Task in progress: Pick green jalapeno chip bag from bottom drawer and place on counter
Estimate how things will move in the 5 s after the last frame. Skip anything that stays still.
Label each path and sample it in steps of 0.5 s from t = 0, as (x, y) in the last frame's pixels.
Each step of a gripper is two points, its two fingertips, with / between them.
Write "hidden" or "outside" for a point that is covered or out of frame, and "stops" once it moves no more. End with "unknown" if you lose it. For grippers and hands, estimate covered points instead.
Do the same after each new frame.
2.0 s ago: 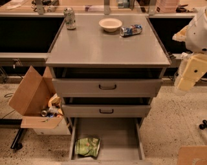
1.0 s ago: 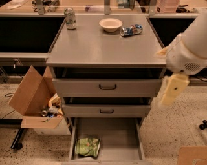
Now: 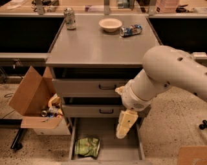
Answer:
robot gripper with yellow fingers: (115, 90)/(120, 137) (116, 98)/(121, 143) (116, 106)/(121, 149) (112, 118)/(118, 157) (109, 120)/(115, 157) (105, 118)/(111, 152) (100, 118)/(106, 147) (99, 120)/(105, 146) (98, 125)/(103, 149) (97, 127)/(102, 152) (97, 130)/(101, 155)

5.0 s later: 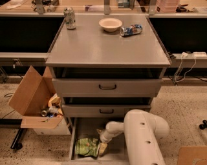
green jalapeno chip bag: (88, 147) (88, 147) (88, 147) (88, 147) (88, 147) (85, 147) (85, 146) (91, 142) (96, 140) stops
robot gripper with yellow fingers: (97, 130)/(101, 155) (95, 131)/(100, 156) (93, 132)/(99, 157) (92, 133)/(98, 158) (92, 134)/(98, 159) (92, 139)/(95, 153) (93, 142)/(93, 146) (98, 139)/(99, 142) (103, 137)/(104, 140) (105, 136)/(106, 139) (105, 137)/(106, 140)

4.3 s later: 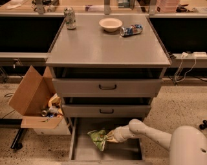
green jalapeno chip bag: (98, 139) (98, 139) (97, 139) (96, 138) (94, 135) (92, 132) (86, 123) (89, 115) (95, 94) (99, 79) (102, 64)
robot gripper with yellow fingers: (105, 136)/(106, 139) (105, 137)/(106, 139) (105, 137)/(106, 140) (105, 137)/(105, 139) (104, 133)/(104, 136) (103, 130)/(103, 133) (98, 122)/(98, 125) (101, 113)/(101, 116) (107, 92)/(107, 95) (112, 76)/(112, 79) (115, 60)/(114, 64)

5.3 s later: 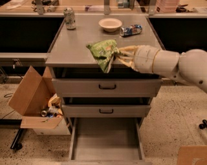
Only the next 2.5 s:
green jalapeno chip bag: (103, 55) (106, 43) (110, 32) (111, 34) (110, 34) (112, 39)
robot gripper with yellow fingers: (116, 50)/(115, 54) (118, 38)/(117, 42) (120, 26)/(118, 30) (120, 28)/(118, 32) (119, 28)/(117, 32) (121, 24)/(115, 38)

